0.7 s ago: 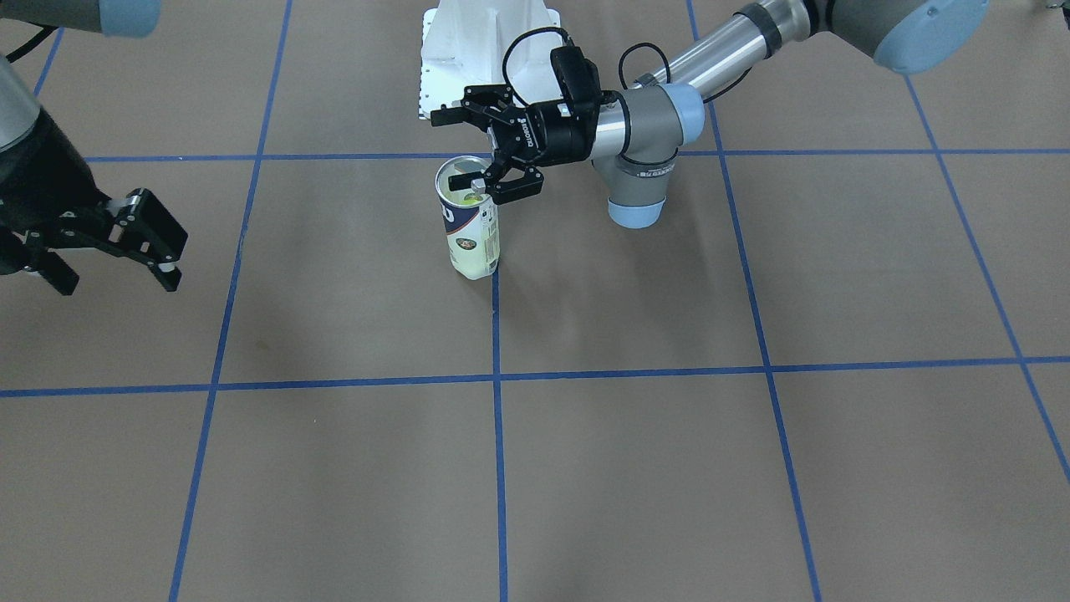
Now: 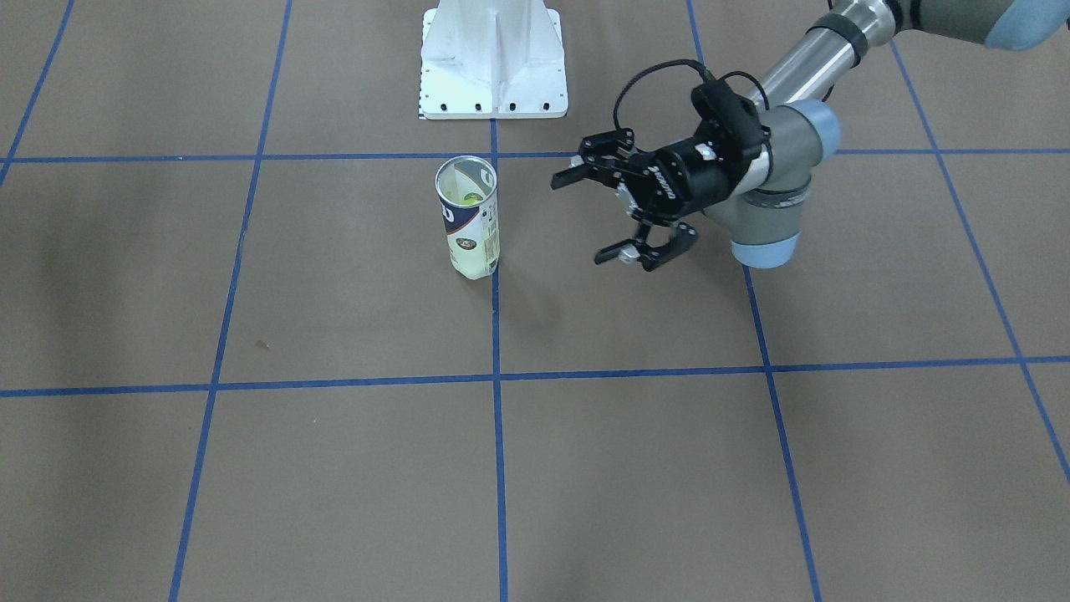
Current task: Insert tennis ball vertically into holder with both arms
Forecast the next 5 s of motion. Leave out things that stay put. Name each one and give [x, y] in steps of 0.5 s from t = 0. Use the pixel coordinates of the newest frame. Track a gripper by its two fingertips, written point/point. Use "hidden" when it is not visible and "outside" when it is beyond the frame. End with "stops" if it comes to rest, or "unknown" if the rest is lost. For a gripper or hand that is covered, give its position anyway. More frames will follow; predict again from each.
robot's left gripper: [592, 253]/[553, 185] [853, 341]/[773, 287] [1018, 391]/[923, 356] outside/[977, 376] outside outside outside outside outside outside outside

